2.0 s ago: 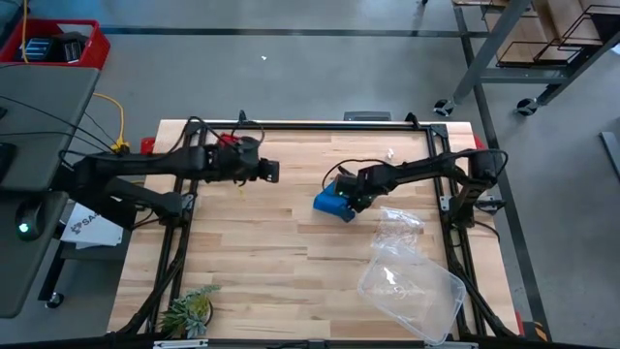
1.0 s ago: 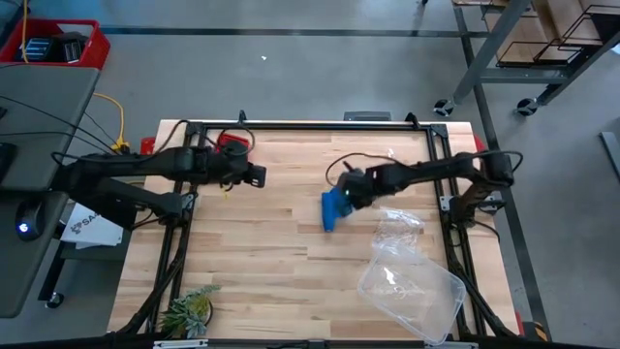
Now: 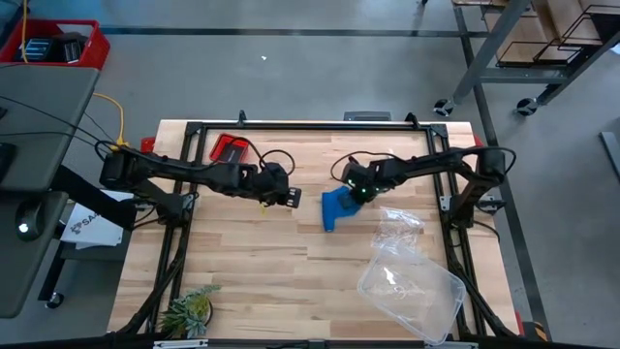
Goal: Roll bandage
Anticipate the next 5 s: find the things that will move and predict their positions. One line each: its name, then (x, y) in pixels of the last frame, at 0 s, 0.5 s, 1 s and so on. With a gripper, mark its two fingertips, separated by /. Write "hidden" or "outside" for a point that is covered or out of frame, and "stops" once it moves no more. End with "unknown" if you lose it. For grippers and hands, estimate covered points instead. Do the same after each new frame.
robot's left gripper: (290, 196)/(290, 196) (289, 191)/(289, 191) (289, 192)/(289, 192) (290, 192)/(290, 192) (292, 195)/(292, 195) (296, 205)/(296, 205) stops
robot's right gripper: (357, 202)/(357, 202) (364, 210)/(364, 210) (369, 208)/(369, 208) (358, 196)/(358, 196) (369, 197)/(369, 197) (369, 201)/(369, 201) (358, 200)/(358, 200) (364, 203)/(364, 203) (366, 201)/(366, 201) (365, 205)/(365, 205) (373, 205)/(373, 205)

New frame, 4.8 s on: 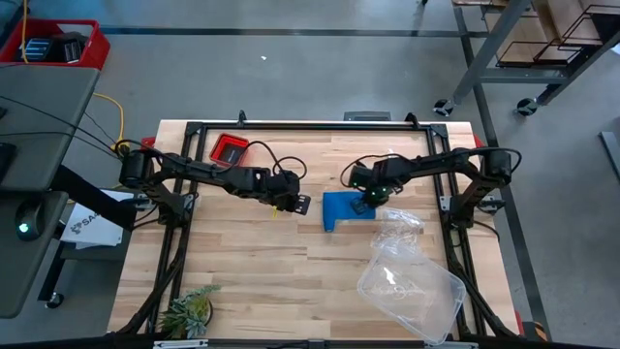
blue bandage: (348, 207) (348, 207) (348, 207) (348, 207) (356, 208) (357, 208) (357, 208) (357, 208) (361, 208) (364, 208) (366, 207)
robot's left gripper: (298, 206)/(298, 206) (298, 204)/(298, 204) (307, 218)/(307, 218) (318, 213)/(318, 213) (346, 204)/(346, 204) (342, 196)/(342, 196) (323, 218)/(323, 218) (328, 222)/(328, 222) (339, 223)/(339, 223) (376, 200)/(376, 200) (336, 136)/(336, 136)
robot's right gripper: (370, 206)/(370, 206) (367, 194)/(367, 194) (382, 175)/(382, 175) (390, 171)/(390, 171) (390, 171)/(390, 171) (395, 170)/(395, 170) (395, 197)/(395, 197) (394, 207)/(394, 207) (393, 204)/(393, 204) (392, 200)/(392, 200) (383, 201)/(383, 201)

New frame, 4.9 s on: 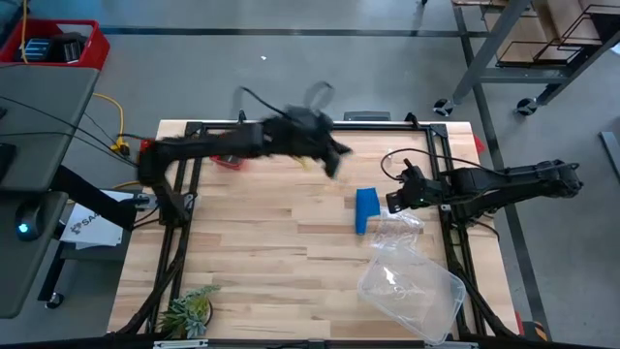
clear plastic bag: (398, 232) (398, 232) (398, 232) (398, 231) (397, 231) (377, 216) (345, 191) (343, 191) (340, 192) (338, 191) (335, 189)
robot's left gripper: (353, 153)/(353, 153) (260, 106)/(260, 106) (258, 112)/(258, 112) (268, 121)/(268, 121) (268, 119)/(268, 119) (256, 110)/(256, 110) (257, 99)/(257, 99) (297, 149)/(297, 149) (296, 169)/(296, 169) (299, 172)/(302, 173) (301, 175)/(305, 175)
robot's right gripper: (389, 200)/(389, 200) (372, 213)/(372, 213) (398, 214)/(400, 213) (401, 219)/(407, 211) (397, 218)/(403, 213) (395, 205)/(395, 205) (349, 169)/(349, 169) (338, 175)/(338, 175) (332, 177)/(332, 177) (324, 174)/(324, 174) (323, 172)/(323, 172)

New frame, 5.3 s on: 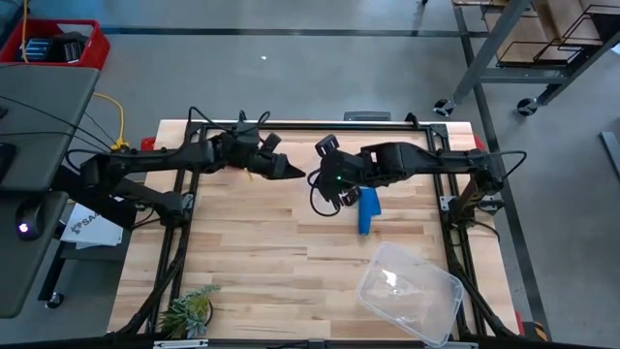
blue bandage: (367, 207) (367, 207) (367, 207) (367, 207) (367, 207) (367, 207) (367, 207) (367, 209) (359, 170) (351, 131) (350, 130)
clear plastic bag: (332, 188) (329, 188) (323, 190) (317, 181) (293, 158) (286, 159) (288, 162) (293, 168) (310, 180) (331, 188) (349, 175)
robot's left gripper: (301, 176)/(305, 175) (304, 181)/(309, 180) (303, 183)/(306, 182) (301, 174)/(301, 174) (279, 160)/(279, 160) (269, 162)/(269, 162) (272, 165)/(272, 165) (277, 172)/(277, 172) (284, 181)/(284, 181) (316, 182)/(316, 182) (331, 169)/(331, 169)
robot's right gripper: (321, 169)/(321, 169) (320, 167)/(320, 167) (316, 164)/(316, 164) (311, 176)/(310, 174) (322, 165)/(329, 152) (358, 209)/(369, 204) (361, 211)/(374, 211) (357, 215)/(369, 214) (351, 181)/(353, 182) (344, 129)/(345, 129) (343, 132)/(343, 132)

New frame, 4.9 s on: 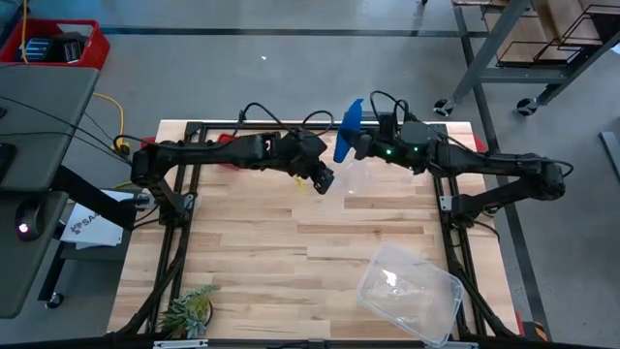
blue bandage: (349, 131) (353, 125) (352, 129) (347, 127) (343, 126) (340, 113) (323, 123) (324, 135) (326, 147) (327, 159) (319, 169)
clear plastic bag: (350, 176) (348, 172) (352, 174) (345, 170) (338, 166) (340, 158) (321, 137) (323, 144) (326, 151) (328, 158) (320, 168)
robot's left gripper: (331, 171)/(331, 171) (340, 169)/(340, 169) (340, 164)/(340, 164) (336, 160)/(336, 160) (337, 152)/(337, 152) (339, 139)/(339, 139) (319, 140)/(319, 140) (323, 148)/(323, 148) (325, 159)/(325, 159) (323, 155)/(323, 155) (313, 162)/(313, 162)
robot's right gripper: (341, 131)/(342, 130) (345, 126)/(346, 125) (344, 130)/(345, 130) (346, 137)/(346, 137) (339, 144)/(346, 133) (345, 128)/(353, 115) (351, 129)/(358, 121) (339, 132)/(345, 132) (342, 141)/(348, 142) (340, 152)/(343, 153) (340, 151)/(344, 151)

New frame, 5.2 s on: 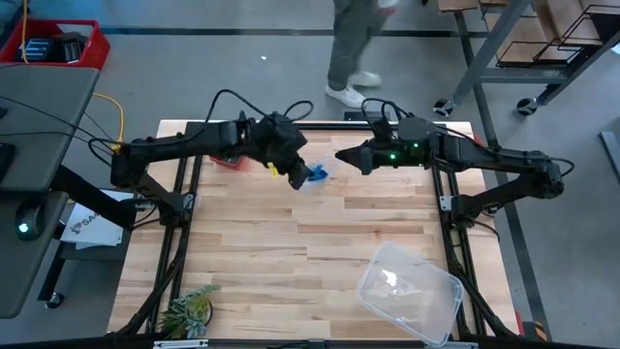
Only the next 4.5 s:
blue bandage: (316, 174) (328, 166) (329, 173) (332, 170) (324, 195) (309, 199) (308, 194) (309, 188) (311, 182) (312, 179)
clear plastic bag: (317, 172) (326, 166) (325, 171) (325, 174) (320, 192) (308, 196) (307, 193) (308, 188) (310, 180) (311, 176)
robot's left gripper: (311, 169)/(311, 169) (323, 162)/(323, 162) (331, 169)/(331, 169) (326, 173)/(326, 173) (313, 191)/(313, 191) (299, 190)/(299, 190) (297, 186)/(297, 186) (298, 181)/(298, 181) (302, 171)/(302, 171) (303, 170)/(303, 170)
robot's right gripper: (336, 155)/(338, 153) (334, 154)/(334, 154) (329, 170)/(329, 170) (340, 141)/(340, 141) (347, 164)/(349, 156) (342, 179)/(340, 166) (346, 184)/(341, 170) (341, 178)/(338, 164) (342, 181)/(338, 166) (340, 171)/(338, 156)

